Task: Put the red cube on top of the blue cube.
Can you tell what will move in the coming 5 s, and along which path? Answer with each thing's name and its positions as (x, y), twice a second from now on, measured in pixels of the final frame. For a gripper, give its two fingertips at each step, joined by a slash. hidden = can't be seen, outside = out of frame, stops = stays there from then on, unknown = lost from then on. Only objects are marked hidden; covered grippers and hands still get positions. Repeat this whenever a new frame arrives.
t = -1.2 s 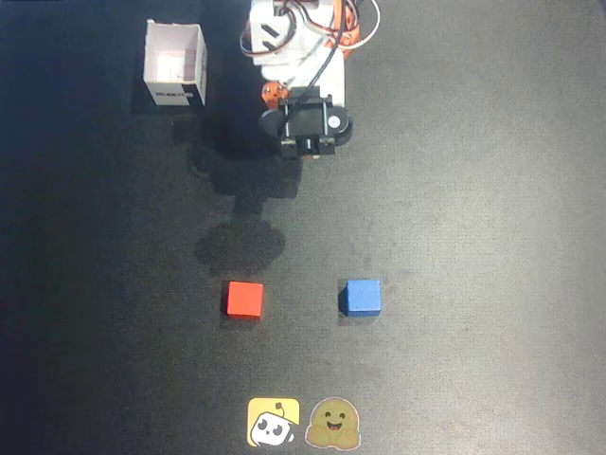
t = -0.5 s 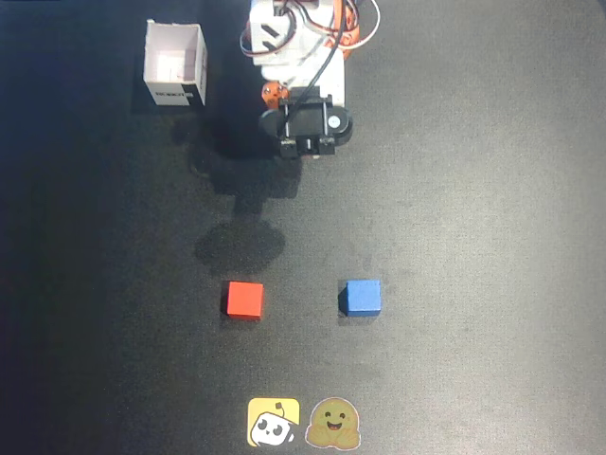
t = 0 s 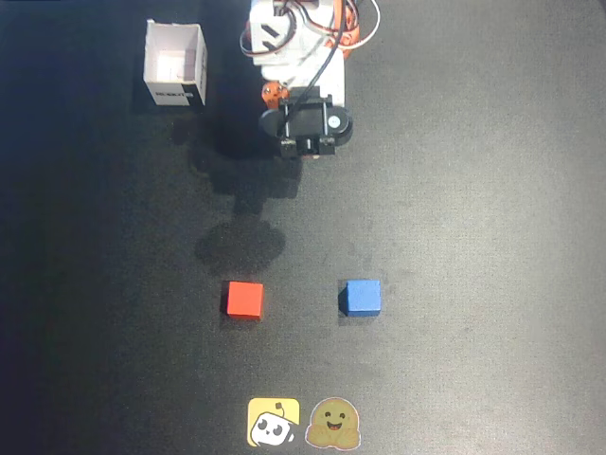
red cube: (245, 300) (245, 300) (245, 300) (245, 300) (245, 300) (245, 300) (245, 300) (244, 300) (242, 298) (248, 298) (281, 301)
gripper: (302, 163)/(302, 163) (302, 163)/(302, 163) (302, 163)/(302, 163) (301, 163)/(301, 163) (295, 210)/(302, 178) (265, 290)/(279, 246) (264, 328)/(274, 282) (260, 320)/(268, 274) (248, 318)/(252, 295) (248, 316)/(252, 293) (299, 330)/(300, 307)

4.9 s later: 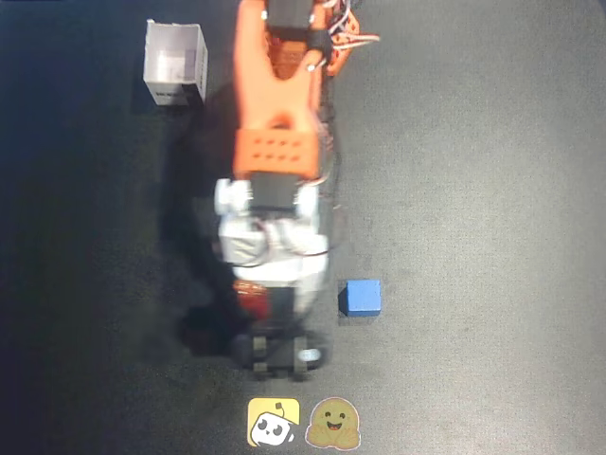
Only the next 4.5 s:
red cube: (271, 301) (320, 299) (369, 297) (367, 294) stops
gripper: (280, 326)/(283, 303) (355, 337)/(351, 314) (382, 314)/(376, 292) (381, 306)/(375, 285) (380, 303)/(374, 282) (380, 307)/(374, 280) (384, 302)/(376, 273) (319, 213)/(319, 213) (308, 159)/(308, 159) (309, 169)/(309, 168)

